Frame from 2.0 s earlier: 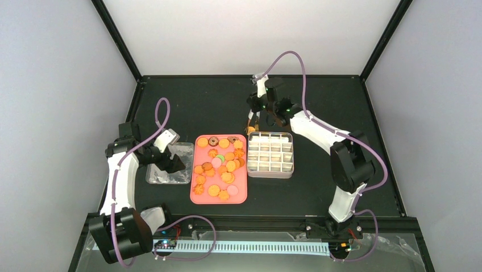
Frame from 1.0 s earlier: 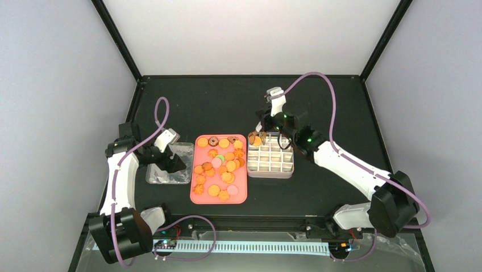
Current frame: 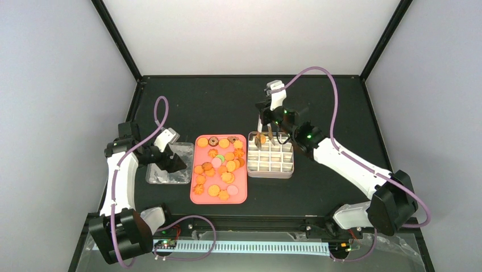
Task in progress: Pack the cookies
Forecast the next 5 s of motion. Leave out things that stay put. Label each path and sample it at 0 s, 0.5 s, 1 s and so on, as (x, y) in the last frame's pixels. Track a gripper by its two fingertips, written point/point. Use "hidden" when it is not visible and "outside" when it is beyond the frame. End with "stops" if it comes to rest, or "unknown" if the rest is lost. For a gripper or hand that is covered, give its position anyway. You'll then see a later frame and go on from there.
white-handled tongs: (264, 126) (258, 130) (248, 137) (239, 143) (236, 141) (237, 138) (242, 136) (241, 133) (238, 124) (233, 115) (236, 122)
left gripper: (187, 166)/(185, 168) (196, 162)/(194, 169) (210, 155)/(208, 169) (223, 153)/(221, 171) (230, 161)/(225, 172) (228, 164)/(225, 171) (227, 161)/(225, 167) (229, 156)/(226, 163) (228, 147)/(227, 152) (223, 136)/(222, 140) (224, 138)/(223, 141)
right gripper: (260, 119)/(271, 122) (256, 117)/(266, 121) (249, 113)/(259, 119) (243, 111)/(253, 119) (239, 110)/(249, 117) (239, 106)/(234, 119) (247, 120)/(239, 132) (233, 127)/(238, 134) (226, 118)/(232, 124) (225, 116)/(231, 120) (227, 119)/(231, 124)

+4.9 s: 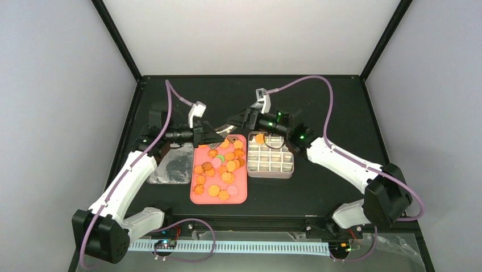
white-handled tongs: (236, 122) (234, 119) (232, 115) (232, 115) (232, 116) (235, 119) (248, 121) (265, 119) stops
left gripper: (224, 138)/(223, 141) (223, 135)/(222, 138) (221, 131)/(220, 135) (221, 131)/(220, 135) (221, 132)/(220, 136) (221, 136)/(220, 140) (216, 139)/(215, 143) (208, 141)/(206, 144) stops
right gripper: (227, 119)/(231, 125) (226, 118)/(230, 123) (225, 116)/(229, 121) (224, 113)/(229, 119) (225, 112)/(229, 118) (230, 116)/(236, 122) (244, 118)/(251, 125) (260, 117)/(268, 123) (263, 120)/(273, 124) stops

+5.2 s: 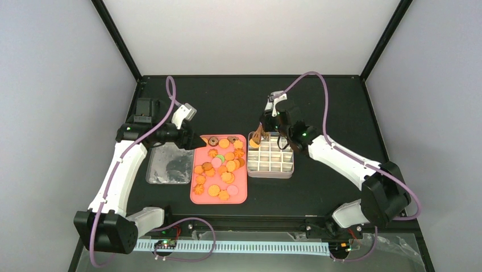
white-handled tongs: (264, 122) (264, 122) (263, 121) (255, 125) (231, 144) (226, 154) (224, 159) (225, 159) (225, 156) (228, 157) (230, 162)
left gripper: (206, 144)/(205, 147) (206, 144)/(205, 147) (206, 144)/(205, 147) (206, 144)/(204, 147) (201, 143)/(199, 146) (199, 144)/(197, 147) (197, 144)/(196, 147) stops
right gripper: (260, 121)/(270, 125) (259, 120)/(268, 124) (258, 119)/(267, 124) (251, 125)/(260, 129) (226, 145)/(236, 149) (220, 155)/(230, 159) (218, 161)/(228, 165) (219, 161)/(230, 165) (219, 159)/(230, 162) (222, 160)/(232, 164) (225, 165)/(234, 168)

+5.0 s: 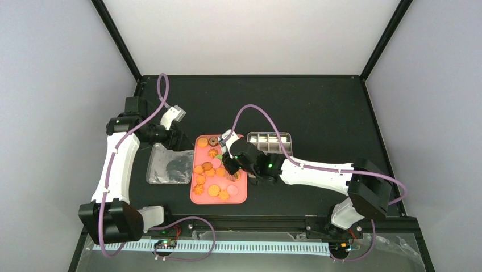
white-handled tongs: (230, 162) (230, 154) (242, 136) (253, 121) (252, 122) (244, 133) (232, 151) (231, 159) (232, 160) (233, 156) (242, 137)
round orange cookie: (231, 175) (230, 169) (243, 151) (255, 136) (254, 138) hidden hidden (253, 138) stops
round orange cookie: (234, 176) (234, 176) (234, 176) (234, 176) (234, 176) (234, 176) (234, 176) (235, 176) (236, 175) (235, 169) (244, 150)
right gripper: (225, 165)/(234, 168) (225, 157)/(234, 160) (236, 139)/(245, 142) (247, 125)/(256, 127) (246, 125)/(256, 127) (238, 136)/(249, 138) (228, 153)/(238, 157) (226, 161)/(236, 164) (227, 164)/(237, 167) (229, 162)/(238, 164) (238, 143)/(247, 145)

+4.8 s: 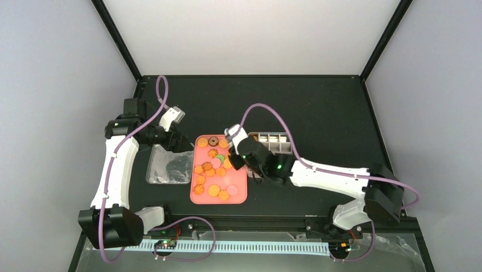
white-handled tongs: (233, 150) (261, 112) (263, 118) (263, 119) (265, 118) (265, 118) (261, 123) (239, 148) (220, 170) (229, 173) (236, 176)
round orange cookie: (234, 162) (262, 129) (264, 134) (264, 136) stops
right gripper: (229, 156)/(238, 159) (257, 117)/(266, 119) (258, 122)/(267, 124) (258, 122)/(268, 124) (260, 120)/(269, 121) (261, 122)/(270, 123) (257, 127)/(266, 129) (233, 153)/(243, 156) (214, 176)/(225, 180) (223, 179)/(234, 183) (231, 183)/(241, 186)

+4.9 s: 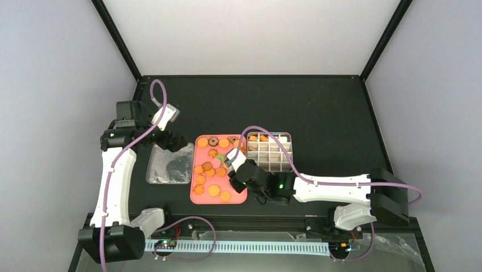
white-handled tongs: (236, 176) (236, 176) (236, 177) (244, 158) (265, 124) (277, 121) (276, 121) (248, 152) (246, 168) (243, 173) (240, 177)
round pink cookie: (236, 189) (235, 190) (235, 190) (242, 172) (263, 139) (276, 136) (274, 139) hidden (274, 139) stops
left gripper: (188, 143)/(186, 146) (188, 143)/(187, 146) (189, 143)/(187, 146) (189, 144)/(188, 147) (189, 144)/(188, 147) (189, 144)/(188, 147) (189, 144)/(188, 147) (189, 144)/(188, 147) (190, 147)/(189, 150) (192, 151)/(190, 154) (194, 155)/(192, 158)
right gripper: (231, 183)/(241, 186) (231, 183)/(240, 186) (231, 184)/(240, 187) (239, 163)/(248, 166) (261, 127)/(270, 130) (272, 123)/(281, 124) (270, 122)/(281, 124) (239, 148)/(251, 153) (237, 161)/(249, 164) (235, 168)/(247, 171) (234, 175)/(245, 178)

